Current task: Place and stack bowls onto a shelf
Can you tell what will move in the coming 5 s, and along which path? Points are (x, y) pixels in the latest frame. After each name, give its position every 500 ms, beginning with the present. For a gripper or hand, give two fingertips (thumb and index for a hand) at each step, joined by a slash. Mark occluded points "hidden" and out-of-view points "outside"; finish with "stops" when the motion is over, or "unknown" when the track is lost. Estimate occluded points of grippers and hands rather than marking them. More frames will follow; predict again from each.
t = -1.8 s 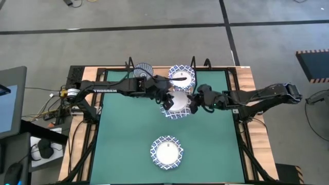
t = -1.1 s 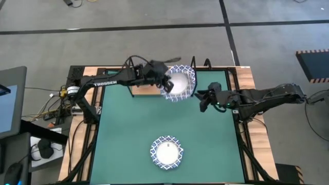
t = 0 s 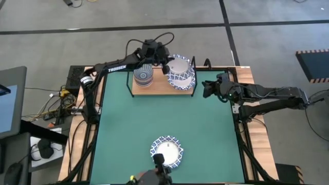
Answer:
blue patterned white plate: (179, 67) (179, 69) (176, 72) (174, 74) (171, 76) (171, 68) (170, 78) (171, 80) (171, 83) stops
blue patterned white plate: (181, 78) (181, 78) (178, 80) (175, 82) (171, 84) stops
robot's left gripper: (174, 58)/(174, 58) (176, 60)/(176, 60) (176, 62)/(176, 64) (173, 66)/(173, 67) (171, 63)/(172, 65) (171, 58)/(171, 58) (171, 65)/(172, 65) (172, 67)/(173, 69) (170, 60)/(172, 63) (166, 87)/(164, 91) (167, 91)/(166, 93)

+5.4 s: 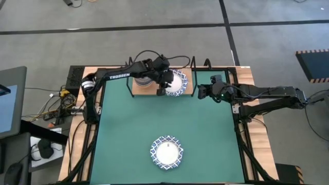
blue patterned white plate: (167, 153) (167, 153) (167, 153) (166, 153) (166, 154) (165, 156) (164, 158) (164, 160) (165, 158) (166, 146) (167, 136)
robot's left gripper: (171, 83)/(171, 86) (174, 80)/(175, 83) (176, 92)/(177, 95) (166, 104)/(168, 106) (155, 107)/(157, 109) (147, 119)/(149, 124) (147, 122)/(149, 127) (148, 122)/(150, 127) (149, 122)/(151, 127) (158, 130)/(159, 136) (162, 121)/(163, 126)
robot's right gripper: (197, 86)/(200, 85) (193, 94)/(196, 93) (187, 114)/(189, 111) (181, 127)/(183, 123) (175, 135)/(178, 131) (170, 144)/(173, 139) (170, 146)/(173, 142) (173, 151)/(175, 148) (173, 149)/(174, 147) (174, 138)/(175, 138) (176, 126)/(177, 126)

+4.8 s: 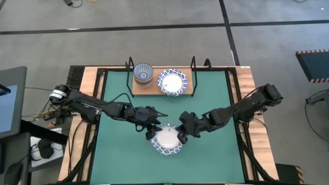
blue patterned white plate: (167, 139) (168, 133) (173, 122) (179, 98) (179, 78) (176, 69) (176, 76) (172, 81) stops
robot's left gripper: (161, 124)/(162, 130) (162, 121)/(163, 121) (167, 113)/(167, 113) (170, 88)/(170, 88) (168, 71)/(168, 71) (166, 59)/(166, 59) (170, 65)/(170, 65) (170, 70)/(170, 70) (165, 67)/(167, 71) (167, 61)/(170, 65) (176, 75)/(178, 81)
robot's right gripper: (176, 130)/(176, 129) (177, 124)/(177, 123) (183, 116)/(184, 114) (201, 100)/(203, 97) (207, 92)/(209, 89) (207, 86)/(210, 84) (207, 84)/(210, 83) (207, 83)/(210, 82) (207, 82)/(210, 81) (204, 84)/(208, 83) (204, 87)/(207, 86)

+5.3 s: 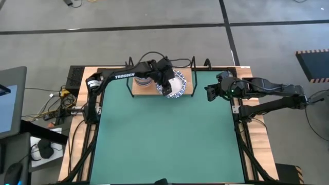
robot's left gripper: (170, 83)/(172, 88) (169, 80)/(171, 85) (170, 71)/(173, 76) (170, 81)/(172, 86) (171, 73)/(174, 78) (175, 65)/(177, 70) (177, 63)/(179, 66) (175, 59)/(175, 59) (155, 65)/(155, 65) (140, 79)/(140, 79) (134, 93)/(134, 93)
robot's right gripper: (204, 88)/(207, 86) (204, 88)/(207, 86) (204, 88)/(207, 86) (206, 88)/(209, 86) (206, 86)/(209, 84) (206, 87)/(209, 85) (203, 88)/(205, 86) (195, 99)/(195, 98) (213, 91)/(213, 91) (212, 99)/(212, 99) (213, 106)/(213, 106)

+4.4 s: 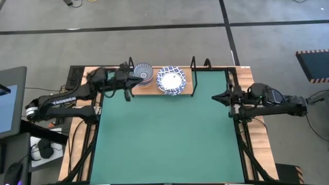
robot's left gripper: (144, 78)/(144, 78) (135, 92)/(135, 92) (131, 97)/(131, 97) (131, 102)/(131, 102) (128, 101)/(128, 101) (127, 102)/(127, 102) (129, 103)/(129, 103) (129, 105)/(129, 105) (129, 100)/(129, 100) stops
robot's right gripper: (212, 97)/(212, 97) (212, 106)/(212, 106) (214, 109)/(214, 108) (214, 108)/(214, 107) (209, 110)/(209, 109) (207, 111)/(207, 111) (206, 112)/(206, 112) stops

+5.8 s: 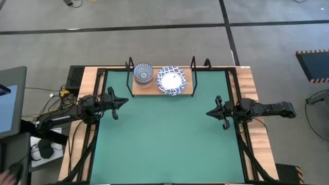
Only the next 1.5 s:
human hand: (1, 176)/(8, 171) (1, 174)/(7, 165) (1, 173)/(10, 162) (1, 175)/(11, 165)

